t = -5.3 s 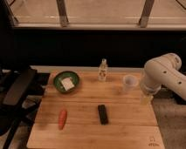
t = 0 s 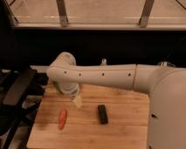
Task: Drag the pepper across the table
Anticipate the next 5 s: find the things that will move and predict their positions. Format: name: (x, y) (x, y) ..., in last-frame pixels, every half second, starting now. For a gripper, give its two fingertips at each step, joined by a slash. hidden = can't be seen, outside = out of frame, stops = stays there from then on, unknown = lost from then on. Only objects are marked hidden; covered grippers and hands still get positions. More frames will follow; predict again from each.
robot's right gripper: (80, 108)/(69, 96) (76, 109)/(64, 98) (76, 104)/(63, 95) (74, 101)/(60, 92) (71, 103)/(57, 96) (69, 106)/(55, 99) (67, 108)/(53, 102) (67, 112)/(51, 108) (66, 115)/(50, 111) (66, 117)/(50, 113) (65, 118)/(50, 115)

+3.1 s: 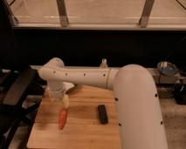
red-orange pepper: (62, 119) (62, 119) (62, 119) (62, 119) (62, 119) (62, 118) (62, 117) (63, 114) (66, 111) (69, 107) (73, 102)
robot's right gripper: (67, 108)/(52, 102) (67, 113)/(51, 109) (66, 115)/(50, 111) (66, 117)/(50, 113) (66, 119)/(50, 116) (66, 121)/(53, 119) (64, 120)/(56, 119) (64, 115)/(61, 115) (67, 110)/(65, 110) (70, 106)/(68, 106) (73, 102)/(71, 102)

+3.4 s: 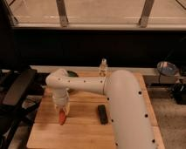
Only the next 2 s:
red-orange pepper: (62, 115) (65, 112) (68, 108) (72, 103) (75, 99)
robot's right gripper: (63, 115)/(61, 115) (66, 112)/(64, 111) (69, 108)/(67, 107) (72, 104)/(70, 103) (77, 96)/(75, 96)

